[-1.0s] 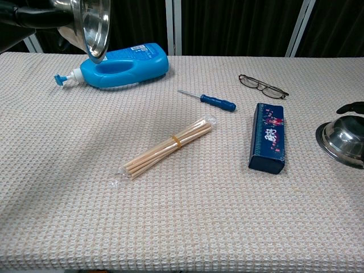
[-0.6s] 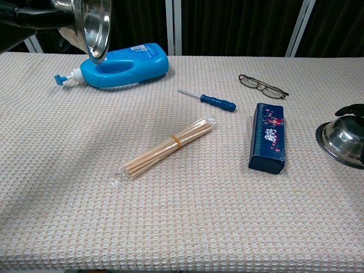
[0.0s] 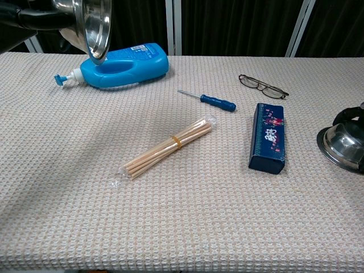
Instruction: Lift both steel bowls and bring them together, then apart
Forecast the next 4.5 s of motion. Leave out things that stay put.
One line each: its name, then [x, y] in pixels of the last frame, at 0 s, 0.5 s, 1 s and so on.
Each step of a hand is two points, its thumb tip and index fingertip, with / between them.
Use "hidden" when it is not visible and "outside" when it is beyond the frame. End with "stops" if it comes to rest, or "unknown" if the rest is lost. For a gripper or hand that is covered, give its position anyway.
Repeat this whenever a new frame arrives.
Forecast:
steel bowl: [85, 22] [84, 10] [85, 0] [117, 0] hidden hidden hidden [60, 0] [50, 93] [62, 115]
steel bowl: [349, 147] [345, 95] [287, 0] hidden hidden hidden hidden [332, 0] [363, 78] [363, 128]
left robot hand: [75, 19]/[73, 0] [72, 5]/[69, 0] outside outside outside outside outside outside [39, 108]/[68, 60] [50, 130]/[86, 73]
right robot hand: [360, 169]/[333, 125] [361, 114]/[338, 71] outside outside outside outside outside outside outside outside

